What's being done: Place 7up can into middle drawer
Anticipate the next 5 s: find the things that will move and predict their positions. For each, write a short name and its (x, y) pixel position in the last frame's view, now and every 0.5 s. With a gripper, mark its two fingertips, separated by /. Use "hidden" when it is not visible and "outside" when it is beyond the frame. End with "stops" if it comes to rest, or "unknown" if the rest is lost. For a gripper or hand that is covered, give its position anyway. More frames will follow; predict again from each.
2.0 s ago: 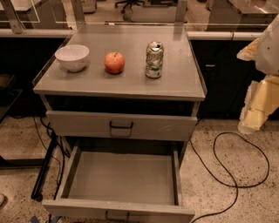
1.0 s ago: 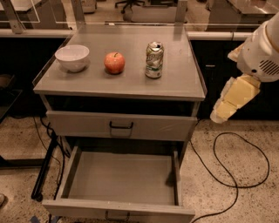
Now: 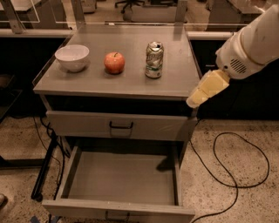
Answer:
yellow-fingered robot gripper: (190, 104)/(217, 53) (184, 99)/(211, 54) (177, 95)/(204, 54) (169, 93)/(196, 55) (162, 90)/(188, 56) (156, 89)/(182, 55) (150, 87)/(177, 55) (143, 80)/(167, 51) (138, 76)/(161, 49) (135, 72)/(156, 48) (138, 70)/(152, 52)

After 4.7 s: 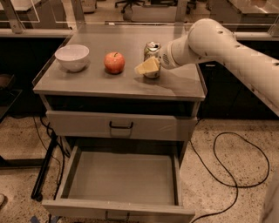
silver-green 7up can: (152, 60) (150, 60) (150, 59) (153, 58) (161, 61) (161, 62) (168, 74) (175, 84) (176, 101) (177, 121) (173, 132)
yellow-fingered robot gripper: (136, 71)/(154, 50) (139, 70)/(151, 54) (141, 67)/(150, 53) (144, 66)/(153, 51) (151, 70)/(159, 53) (151, 71)/(159, 54) (157, 83)/(166, 65) (162, 94)/(171, 76) (164, 110)/(172, 92) (164, 130)/(173, 112) (161, 140)/(170, 124)

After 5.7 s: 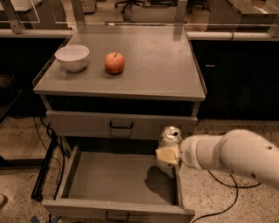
silver-green 7up can: (169, 147) (166, 154) (163, 163) (156, 176) (154, 180) (152, 179) (149, 173) (149, 172) (147, 172) stops
yellow-fingered robot gripper: (157, 154)/(167, 139) (154, 160)/(165, 146) (150, 169)/(161, 155) (144, 181)/(155, 169) (143, 184)/(153, 172) (141, 182)/(153, 172) (139, 174)/(152, 168) (139, 172)/(152, 167) (137, 171)/(151, 167) (135, 171)/(150, 168) (135, 170)/(150, 168)

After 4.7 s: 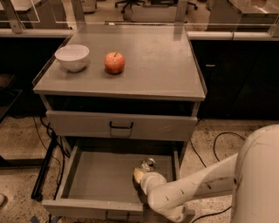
silver-green 7up can: (145, 171) (145, 171) (143, 172) (142, 172) (142, 172) (141, 173) (141, 174) stops
yellow-fingered robot gripper: (135, 170)/(150, 168) (134, 170)/(150, 168) (133, 171)/(149, 169) (133, 171)/(149, 169) (132, 171)/(149, 170) (132, 171)/(149, 171) (132, 172)/(149, 172) (131, 174)/(148, 174) stops

